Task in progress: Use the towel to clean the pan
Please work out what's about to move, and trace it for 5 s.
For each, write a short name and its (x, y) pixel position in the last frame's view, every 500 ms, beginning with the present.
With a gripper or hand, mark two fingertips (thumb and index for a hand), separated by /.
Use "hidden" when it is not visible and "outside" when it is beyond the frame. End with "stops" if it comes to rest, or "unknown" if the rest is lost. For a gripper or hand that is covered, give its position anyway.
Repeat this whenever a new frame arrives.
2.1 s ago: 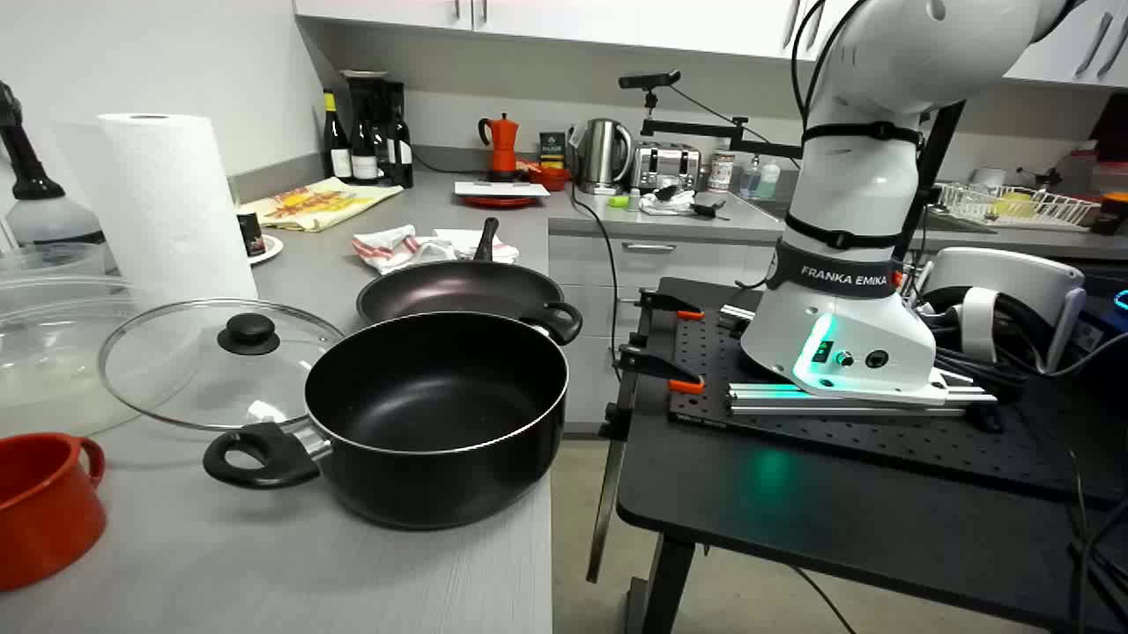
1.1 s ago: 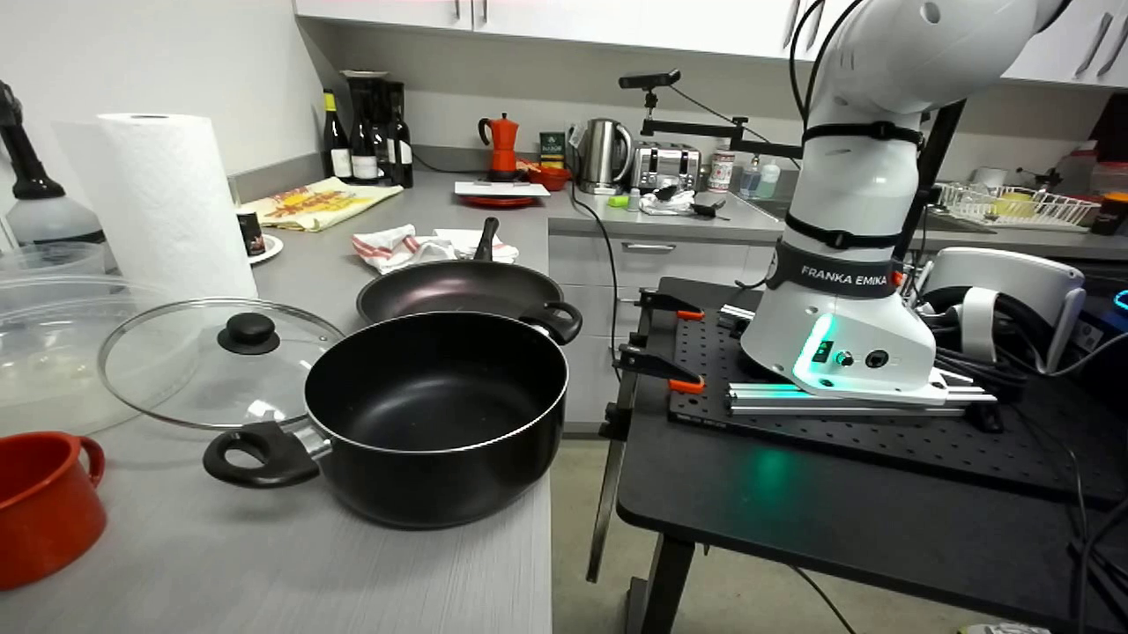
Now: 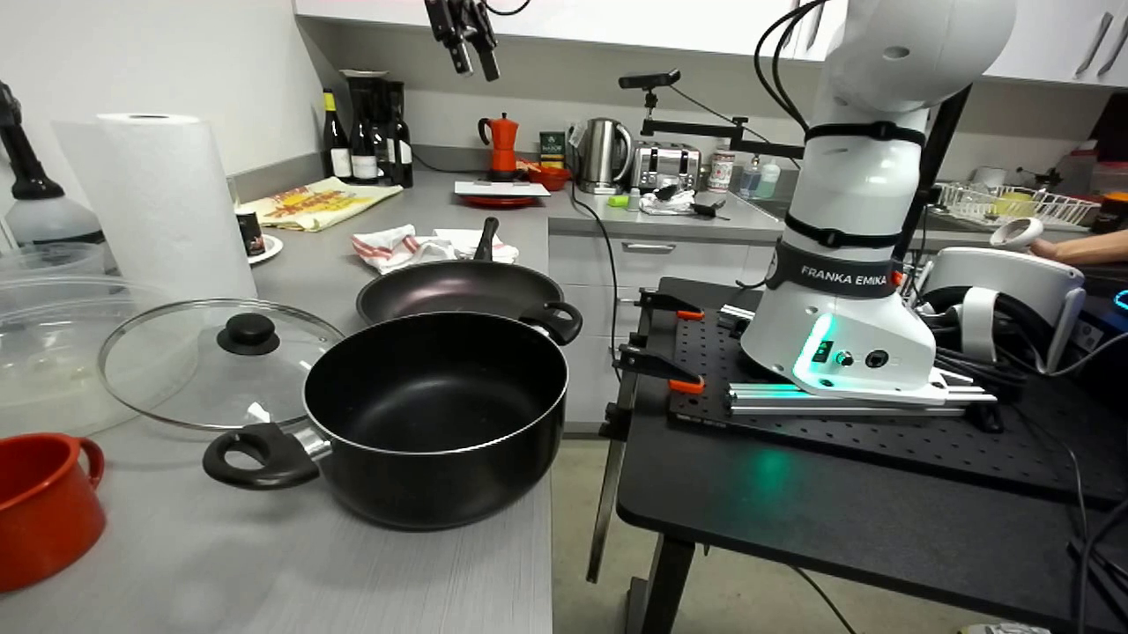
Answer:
white towel with red stripes: (402, 252) (402, 252) (402, 252) (402, 252) (402, 252) (402, 252) (402, 252) (400, 253) (395, 249) (378, 198) (375, 155)
human hand: (1033, 243)/(1026, 254) outside outside outside outside outside outside outside outside (1088, 224)/(1059, 231) outside
gripper: (494, 81)/(469, 81) (473, 121)/(446, 126) (464, 152)/(437, 160) (450, 183)/(424, 194) (425, 207)/(399, 218) (422, 236)/(397, 249) (426, 243)/(404, 255) (416, 247)/(408, 251) (409, 244)/(405, 246) (388, 197)/(384, 198) (378, 131)/(374, 132)

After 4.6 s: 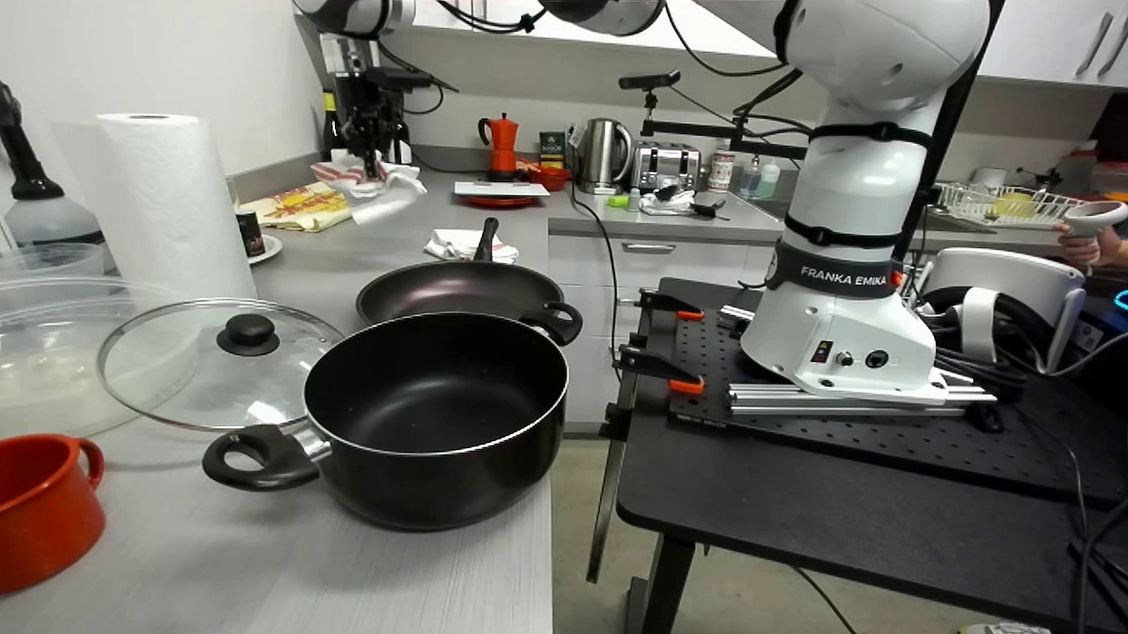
white towel with red stripes: (374, 187) (375, 147) (379, 139) (391, 174) (423, 218) (471, 259) (518, 301) (526, 308) (520, 303) (514, 297) (507, 291)
gripper: (384, 181)/(380, 182) (379, 124)/(375, 125) (391, 121)/(387, 122) (400, 160)/(397, 161) (432, 212)/(429, 214) (504, 280)/(502, 283) (548, 323)/(546, 326) (540, 315)/(537, 318) (533, 305)/(530, 308) (529, 301)/(526, 304) (526, 288)/(523, 291)

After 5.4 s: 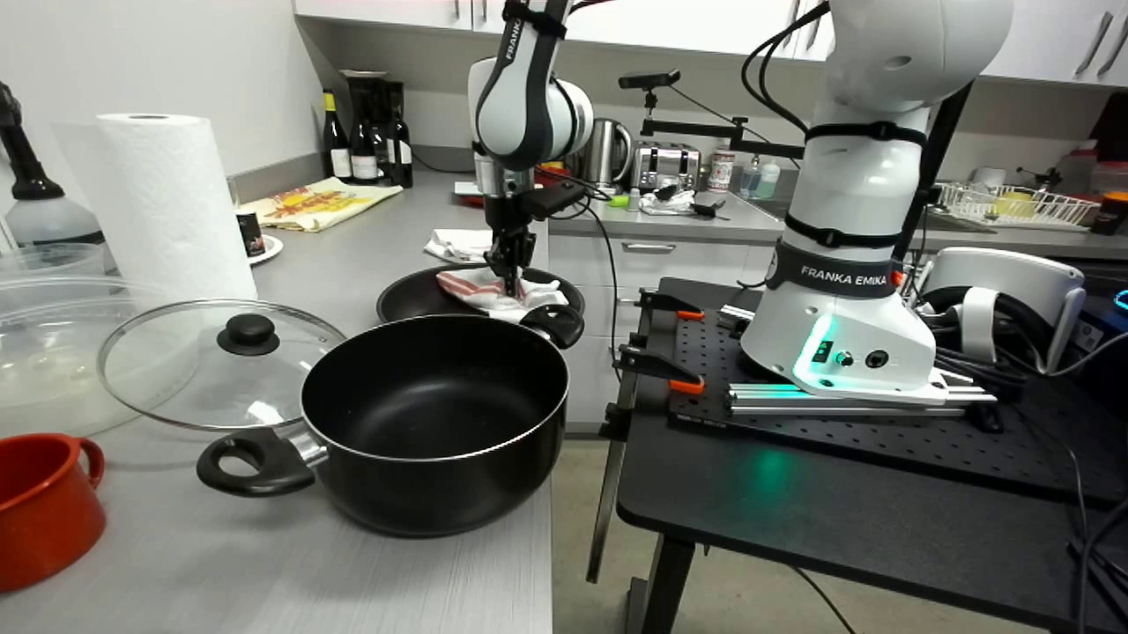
white towel with red stripes: (500, 292) (481, 306) (464, 322) (468, 320) (484, 308) (499, 297) (494, 303) (472, 322) (465, 334) (470, 331) (475, 330)
gripper: (517, 294)/(513, 296) (500, 308)/(497, 311) (484, 328)/(482, 332) (480, 340)/(478, 344) (493, 323)/(491, 327) (518, 303)/(515, 306) (514, 305)/(511, 308) (490, 331)/(488, 335) (488, 346)/(487, 350) (491, 344)/(490, 348) (498, 332)/(496, 337)

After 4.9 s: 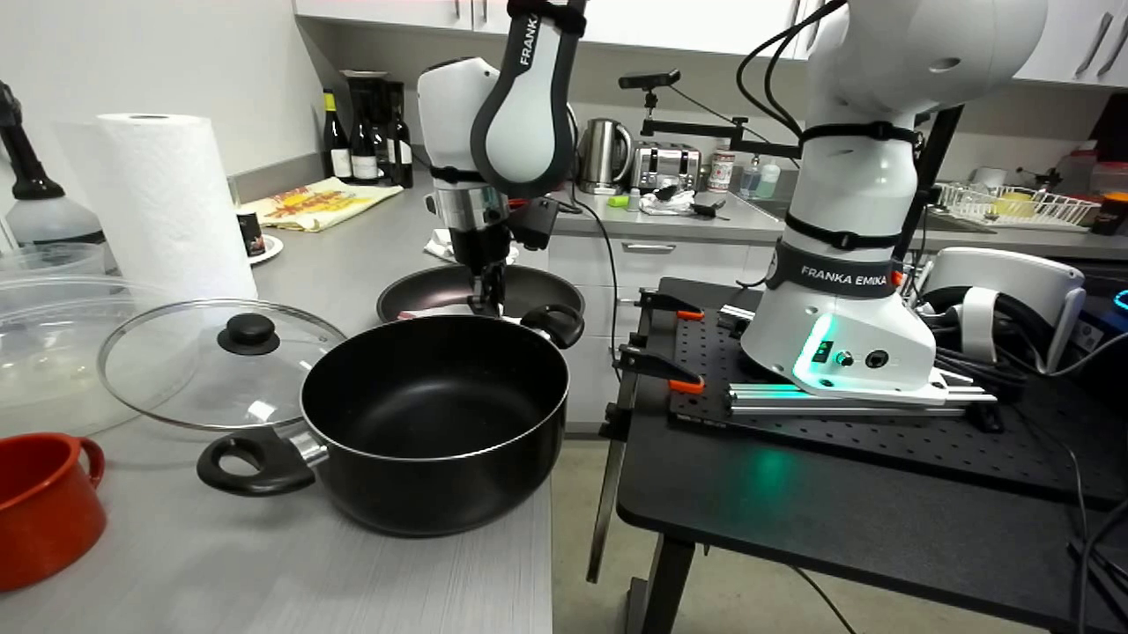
white towel with red stripes: (474, 329) (476, 331) (478, 332) (481, 328) (485, 313) (477, 320) (470, 327) (465, 333) (488, 335) (510, 331) (520, 329)
gripper: (497, 334)/(495, 338) (498, 338)/(496, 342) (497, 345)/(497, 350) (505, 334)/(503, 338) (505, 319)/(503, 323) (493, 323)/(491, 327) (483, 335)/(481, 339) (486, 346)/(485, 350) (506, 344)/(505, 347) (521, 342)/(521, 345) (533, 339)/(532, 341)

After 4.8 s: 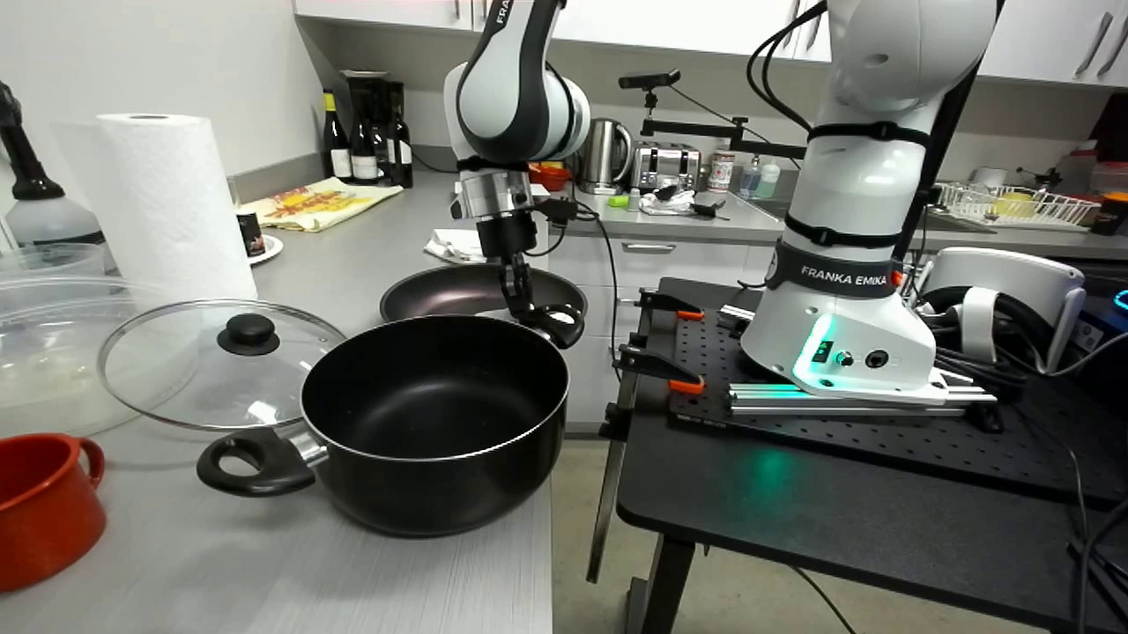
white towel with red stripes: (518, 329) (521, 329) (509, 332) (495, 333) (478, 328) (456, 317) (434, 306) (419, 293) (405, 258) (414, 213) (434, 180)
gripper: (530, 339)/(529, 342) (536, 339)/(535, 342) (526, 340)/(526, 342) (511, 339)/(510, 342) (496, 339)/(494, 341) (474, 334)/(472, 336) (447, 321)/(445, 324) (432, 301)/(429, 304) (413, 261)/(410, 264) (420, 194)/(416, 196) (445, 176)/(440, 177)

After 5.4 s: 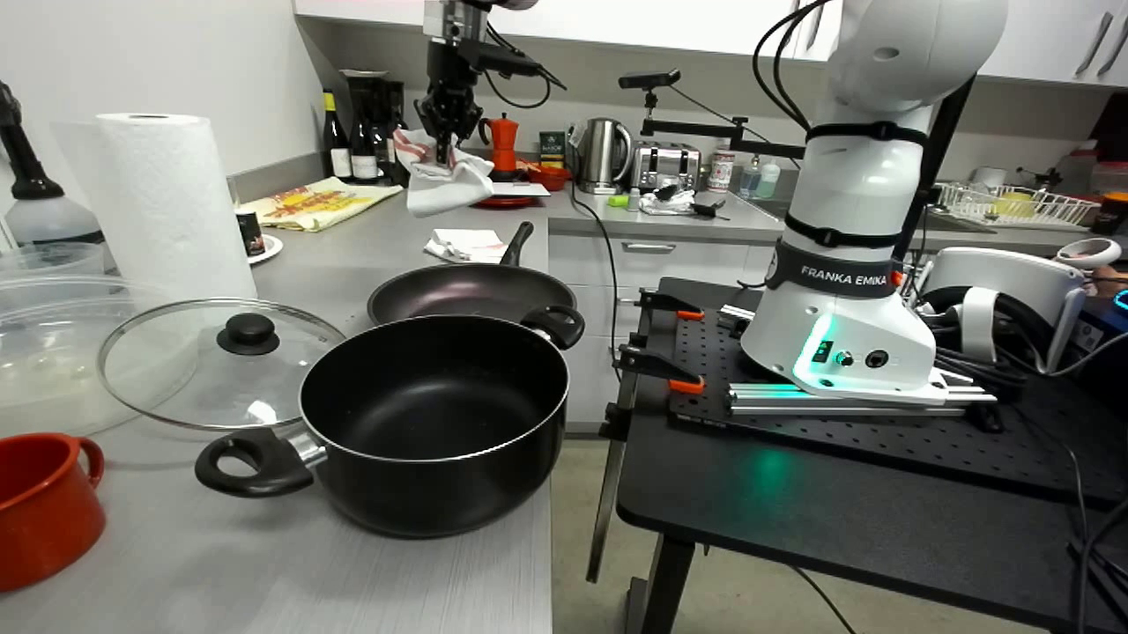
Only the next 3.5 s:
white towel with red stripes: (442, 176) (436, 195) (430, 217) (424, 242) (419, 260) stops
gripper: (450, 166)/(445, 167) (443, 183)/(438, 184) (431, 204)/(426, 205) (425, 237)/(420, 239) (429, 261)/(424, 263) (432, 249)/(410, 257) (427, 224)/(393, 234) (424, 179)/(388, 186)

